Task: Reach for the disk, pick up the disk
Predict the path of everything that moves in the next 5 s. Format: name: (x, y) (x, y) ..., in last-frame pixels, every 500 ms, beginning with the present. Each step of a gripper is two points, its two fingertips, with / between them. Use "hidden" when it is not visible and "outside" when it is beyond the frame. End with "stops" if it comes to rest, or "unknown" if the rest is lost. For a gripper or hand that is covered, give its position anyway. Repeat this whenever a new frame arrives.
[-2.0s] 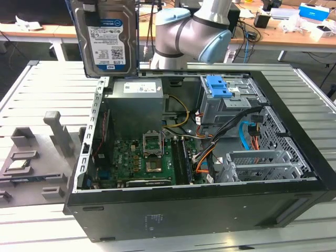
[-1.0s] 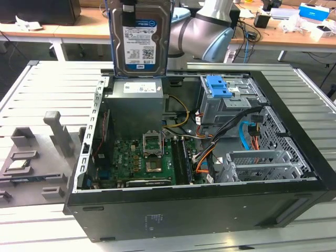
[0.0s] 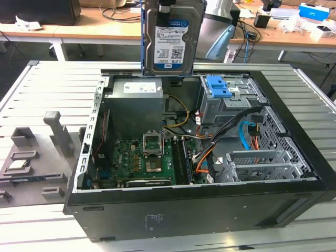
hard disk in blue caddy: (171, 35) (183, 34) (196, 34) (209, 33) (217, 33) (218, 34) (220, 36) (221, 40) (219, 44) (221, 51) (223, 58)
gripper: (161, 20)/(162, 26) (176, 20)/(178, 26) (192, 20)/(195, 26) (203, 19)/(206, 26) (209, 19)/(213, 25) (209, 20)/(213, 26) (211, 22)/(215, 29) (212, 26)/(216, 33) (209, 31)/(213, 38) (210, 37)/(215, 45) (212, 43)/(217, 52)

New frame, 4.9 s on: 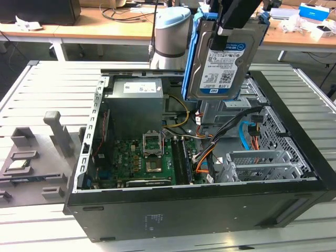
hard disk in blue caddy: (223, 57) (226, 64) (230, 71) (233, 79) (237, 88) (242, 98) (246, 108) (249, 112) (252, 114) (255, 117) (261, 115)
gripper: (212, 42)/(216, 51) (214, 48)/(219, 58) (216, 55)/(222, 65) (219, 63)/(225, 74) (223, 71)/(230, 84) (228, 84)/(235, 98) (231, 94)/(238, 110) (230, 100)/(237, 116) (236, 106)/(243, 121) (243, 104)/(250, 119) (251, 101)/(258, 115)

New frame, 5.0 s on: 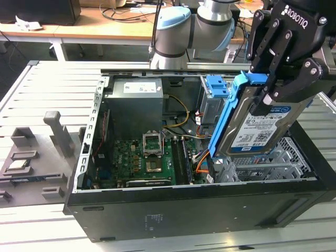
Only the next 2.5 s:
hard disk in blue caddy: (261, 115) (271, 115) (277, 115) (279, 116) (281, 117) (283, 118)
gripper: (251, 101)/(258, 115) (261, 101)/(269, 114) (268, 101)/(276, 114) (274, 101)/(283, 115) (278, 104)/(286, 117) (277, 104)/(286, 117)

